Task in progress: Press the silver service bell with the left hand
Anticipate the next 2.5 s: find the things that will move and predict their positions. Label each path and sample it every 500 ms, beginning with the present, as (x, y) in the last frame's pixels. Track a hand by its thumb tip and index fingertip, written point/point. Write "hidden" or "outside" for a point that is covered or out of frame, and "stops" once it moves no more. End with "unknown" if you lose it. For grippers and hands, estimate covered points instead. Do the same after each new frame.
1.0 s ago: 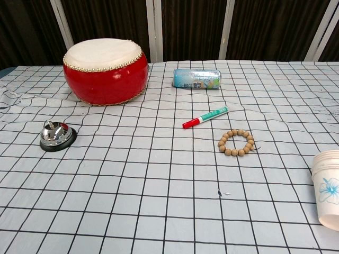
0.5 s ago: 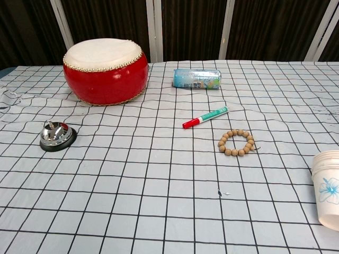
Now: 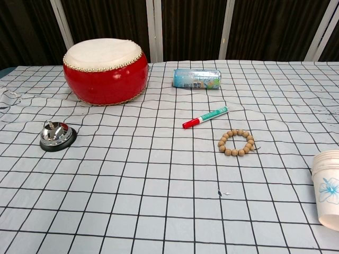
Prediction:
left robot hand: outside (0, 114)/(30, 96) (35, 123)/(62, 107) (57, 126)/(84, 115) (56, 131)/(84, 120) (5, 68)/(39, 38)

